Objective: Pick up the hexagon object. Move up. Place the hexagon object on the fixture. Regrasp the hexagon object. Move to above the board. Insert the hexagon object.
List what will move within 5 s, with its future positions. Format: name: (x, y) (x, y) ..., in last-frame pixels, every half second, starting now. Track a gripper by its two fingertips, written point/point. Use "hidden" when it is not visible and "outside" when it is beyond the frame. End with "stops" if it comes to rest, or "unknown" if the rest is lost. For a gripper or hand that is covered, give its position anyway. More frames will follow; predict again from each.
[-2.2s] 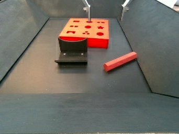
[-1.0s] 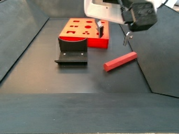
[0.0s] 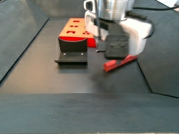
red hexagonal peg: (121, 62) hidden hidden hidden (121, 61) (121, 60) hidden (123, 48) (125, 38) (128, 26) (123, 16)
gripper: (100, 52)/(117, 63) (102, 57)/(116, 68) (103, 59)/(116, 71) (106, 63)/(114, 70) (107, 63)/(113, 69) (107, 63)/(113, 69) (108, 57)/(114, 63) (108, 51)/(115, 57) (110, 42)/(117, 47) (112, 30)/(120, 35) (108, 19)/(116, 23)

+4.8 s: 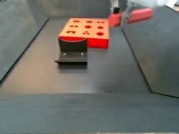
red hexagonal peg: (131, 17) (112, 13) (94, 11) (83, 11) (75, 9) (71, 9) (73, 18) (74, 31) hidden hidden (73, 42)
gripper: (113, 22)/(121, 27) (98, 17)/(107, 21) (85, 17)/(95, 19) (77, 17)/(86, 18) (69, 16)/(80, 17) (65, 17)/(77, 17) (67, 27)/(78, 27) (69, 42)/(78, 42) (68, 54)/(77, 53) (61, 50)/(82, 50) (58, 37)/(81, 37)

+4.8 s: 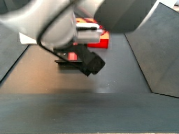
gripper: (60, 43)/(81, 43) (57, 29)/(80, 29) (55, 6)/(79, 4) outside outside outside outside outside (59, 1)/outside (61, 21)/(83, 19) (63, 33)/(83, 32)

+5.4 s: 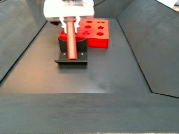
red hexagonal peg: (72, 40) (61, 26) (52, 14) (43, 2) hidden hidden hidden hidden (95, 0) (97, 0) (100, 2)
gripper: (67, 34)/(76, 34) (57, 16)/(67, 16) outside outside outside outside outside outside outside outside outside

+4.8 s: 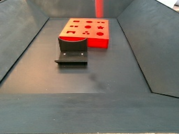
red hexagonal peg: (99, 1) (102, 4) (101, 9) (99, 14) (101, 16) (102, 17) (103, 17) (102, 17) (102, 17) (102, 20) (103, 23)
gripper: outside outside outside (96, 4)/(104, 6) (98, 6)/(106, 8) (100, 6)/(107, 9) (100, 7)/(108, 10) (100, 8)/(107, 10) (100, 8)/(107, 10) (104, 8)/(111, 10) (103, 13)/(110, 15)

